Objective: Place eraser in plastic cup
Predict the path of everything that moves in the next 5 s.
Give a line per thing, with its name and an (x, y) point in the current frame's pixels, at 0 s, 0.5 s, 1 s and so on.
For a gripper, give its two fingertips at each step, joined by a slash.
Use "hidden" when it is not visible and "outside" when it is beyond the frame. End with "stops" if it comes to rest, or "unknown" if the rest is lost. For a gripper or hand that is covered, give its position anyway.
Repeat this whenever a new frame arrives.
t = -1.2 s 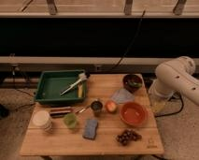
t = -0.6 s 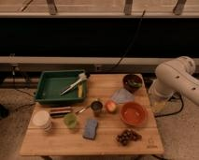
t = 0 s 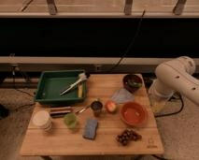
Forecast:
robot's right gripper: (152, 114)/(148, 95) (152, 114)/(148, 95) (152, 114)/(148, 95) (149, 114)/(144, 96) (127, 117)/(121, 99) (104, 117)/(99, 101) (84, 117)/(78, 102) (72, 118)/(65, 104) (67, 118)/(60, 104) (63, 121)/(56, 106) (59, 123)/(53, 108)

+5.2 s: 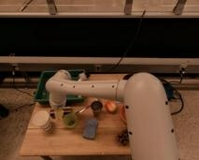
striped whiteboard eraser: (61, 113) (61, 112) (61, 110) (61, 110) (60, 109) (60, 109) (60, 108) (62, 106) (66, 110) (68, 113) (69, 116)
green plastic tray: (62, 87) (62, 86) (62, 84) stops
robot's right gripper: (58, 123)/(52, 109) (58, 123)/(52, 108) (59, 116)/(53, 102) (62, 115)/(56, 102) (65, 117)/(58, 105) (61, 114)/(59, 110) (61, 112)/(60, 111) (62, 109)/(61, 108) (67, 111)/(66, 110) (72, 120)/(67, 114) (76, 126)/(63, 112)

